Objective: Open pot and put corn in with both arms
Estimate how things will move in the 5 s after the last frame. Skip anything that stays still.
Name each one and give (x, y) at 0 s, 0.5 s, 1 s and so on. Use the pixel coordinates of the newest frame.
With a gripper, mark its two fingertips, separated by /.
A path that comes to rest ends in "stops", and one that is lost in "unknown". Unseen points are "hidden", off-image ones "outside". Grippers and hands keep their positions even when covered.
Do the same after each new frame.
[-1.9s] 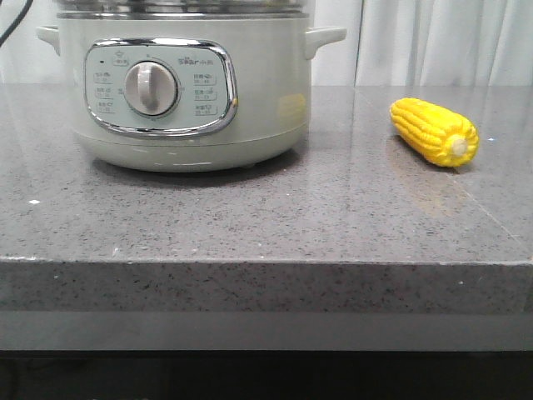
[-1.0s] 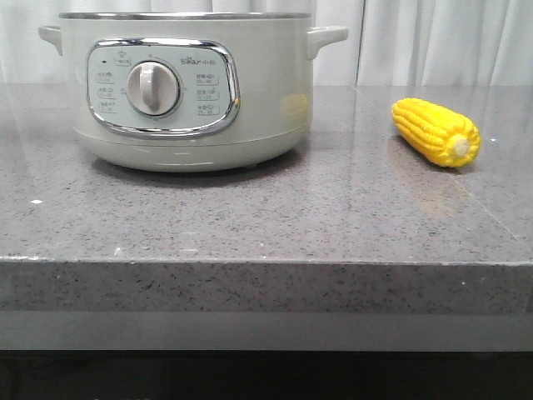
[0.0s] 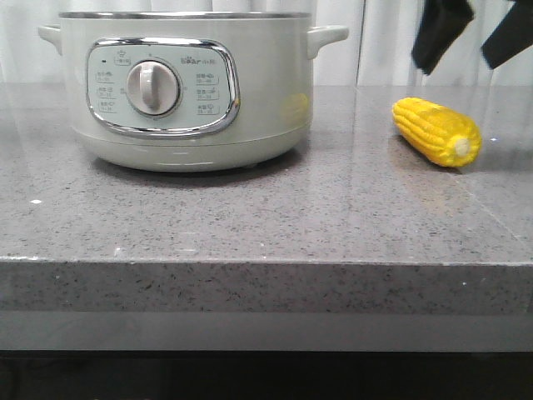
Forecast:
yellow corn cob: (433, 132) (437, 133) (439, 113) (440, 88) (441, 62) hidden hidden (223, 3) (219, 13) hidden hidden
right gripper: (426, 73)/(491, 68) (402, 136)/(466, 126) (401, 131)/(461, 120) (406, 108)/(462, 96) (411, 85)/(463, 72) outside outside (194, 23)/(246, 12) (199, 37)/(251, 25) (213, 28)/(253, 19) (229, 11)/(254, 7)

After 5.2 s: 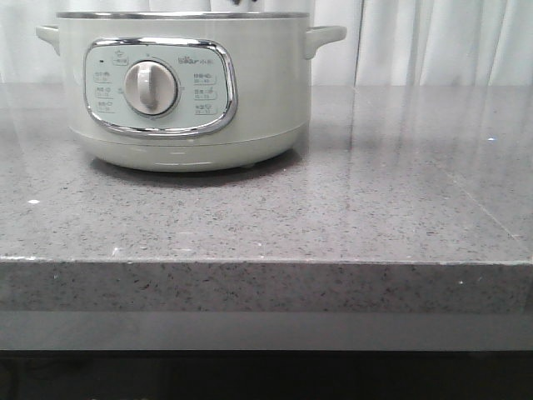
glass pot lid with steel rim: hidden hidden hidden (164, 0) (179, 3) stops
right gripper: (236, 3)/(254, 1) outside (430, 9)/(435, 8) (475, 28)/(479, 28) (476, 29)/(480, 27) (476, 28)/(480, 27) (476, 28)/(480, 27) (476, 28)/(480, 27) (476, 28)/(480, 27) (476, 28)/(480, 27) (489, 32)/(493, 31)

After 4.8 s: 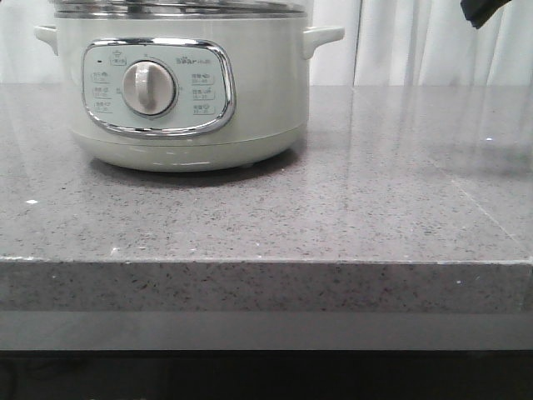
right gripper: (476, 28)/(480, 27) (510, 39)/(515, 38) outside outside outside outside outside outside outside outside outside

